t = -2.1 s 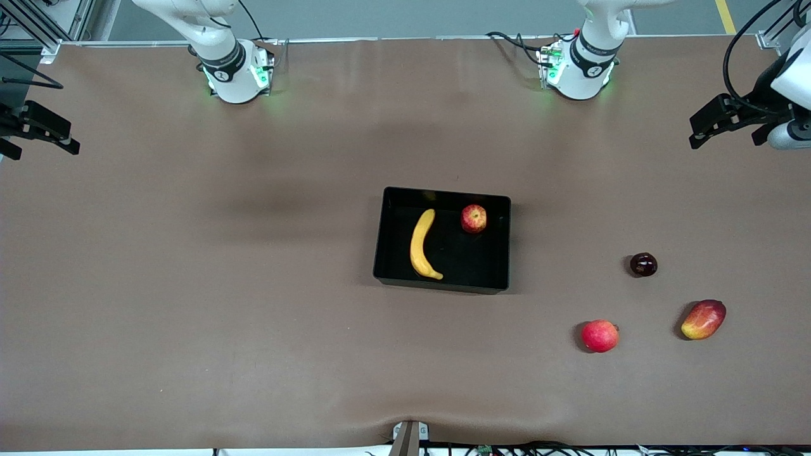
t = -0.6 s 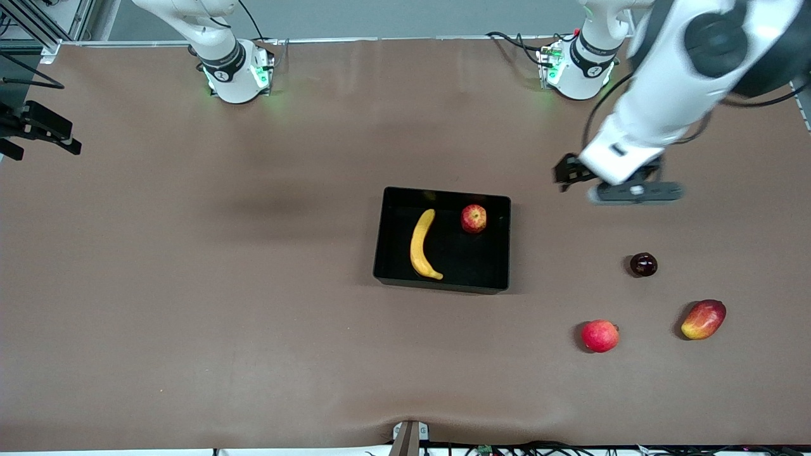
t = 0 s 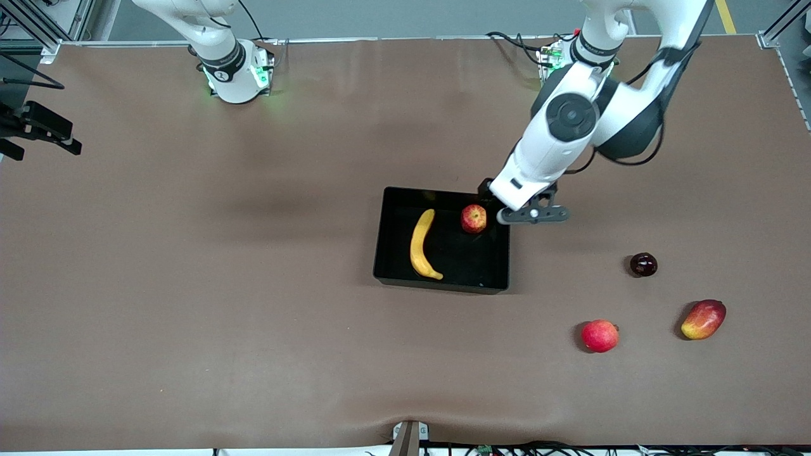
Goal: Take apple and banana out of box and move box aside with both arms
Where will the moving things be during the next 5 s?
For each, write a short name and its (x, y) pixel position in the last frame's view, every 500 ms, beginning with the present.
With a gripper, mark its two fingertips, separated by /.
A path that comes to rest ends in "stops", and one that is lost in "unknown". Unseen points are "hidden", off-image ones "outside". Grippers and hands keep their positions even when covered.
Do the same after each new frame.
red-yellow apple: (474, 218) (474, 218) hidden hidden hidden (519, 238) (613, 284) (642, 306) (645, 310) (649, 314) (651, 317)
robot's left gripper: (487, 202)/(526, 202) (459, 210)/(494, 207) (457, 217)/(490, 214) (456, 216)/(486, 215) (460, 218)/(483, 217) (493, 240)/(521, 237) (612, 279)/(641, 280) (635, 301)/(662, 303) (644, 306)/(670, 307) (637, 311)/(665, 312) (626, 315)/(664, 316)
robot's right gripper: (31, 157)/(83, 152) (31, 158)/(83, 152) (31, 158)/(83, 152) (31, 158)/(83, 153) (31, 158)/(83, 153) (34, 160)/(83, 154) (32, 160)/(81, 155) (34, 161)/(86, 155) (49, 171)/(100, 165) (68, 179)/(115, 172) (93, 181)/(136, 174)

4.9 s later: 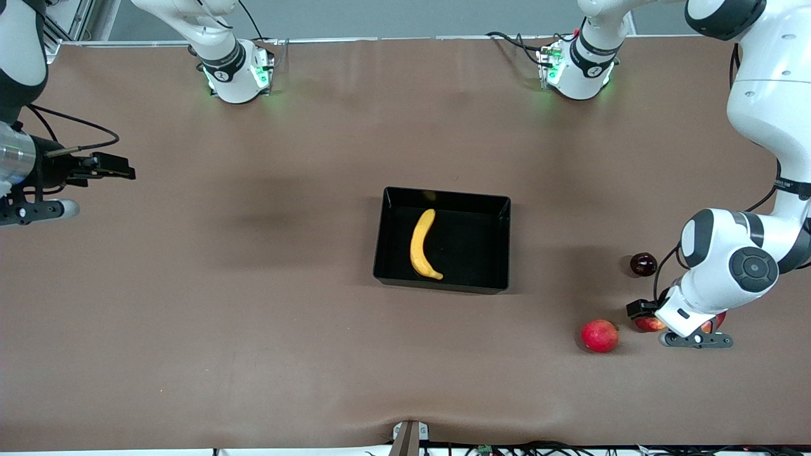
yellow banana: (423, 246) (423, 246) (423, 246) (423, 246) (422, 247) (420, 248) (420, 250) (503, 261) (587, 262) (605, 263) (609, 266)
robot's left gripper: (633, 317)/(671, 317) (576, 293)/(615, 292) (468, 254)/(506, 254) (411, 243)/(446, 247) (404, 244)/(431, 248) (407, 249)/(420, 251) (405, 246)/(419, 248) (483, 258)/(498, 261) (577, 256)/(591, 260) (585, 257)/(599, 261) (598, 262)/(611, 266)
robot's right gripper: (92, 182)/(135, 175) (102, 172)/(144, 165) (118, 177)/(156, 170) (136, 182)/(174, 173) (170, 203)/(209, 192) (221, 214)/(261, 206) (262, 221)/(302, 217) (285, 232)/(323, 229) (351, 236)/(386, 238) (373, 229)/(399, 232) (376, 232)/(378, 232)

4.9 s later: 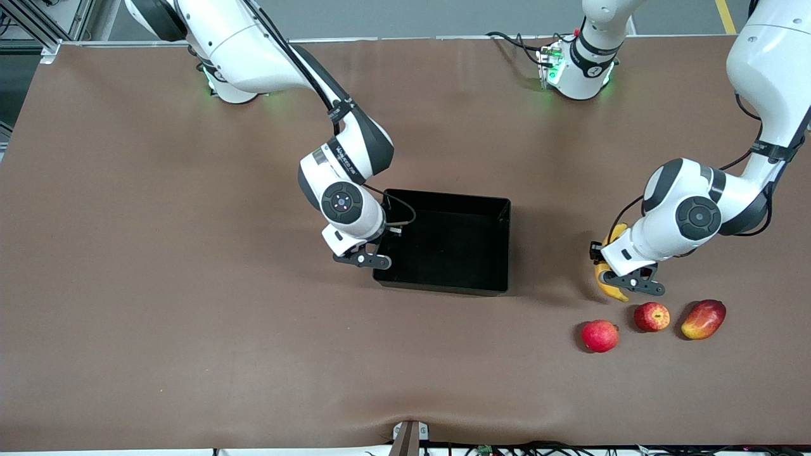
black box: (444, 242) (405, 246) (314, 244) (224, 243) (182, 240) (174, 236) stops
robot's left gripper: (596, 262)/(609, 265) (599, 270)/(611, 273) (593, 271)/(613, 276) (600, 274)/(638, 283) (640, 257)/(689, 260) (686, 242)/(744, 242) (695, 208)/(757, 207) (687, 195)/(750, 192) (687, 183)/(746, 178) (661, 155)/(717, 151) (669, 150)/(725, 144)
robot's right gripper: (377, 232)/(383, 233) (337, 235)/(339, 235) (243, 236)/(246, 236) (146, 236)/(149, 236) (105, 235)/(107, 234) (114, 237)/(116, 237) (112, 235)/(121, 233) (92, 243)/(121, 236) (62, 254)/(100, 243) (89, 223)/(135, 218) (52, 162)/(104, 158)

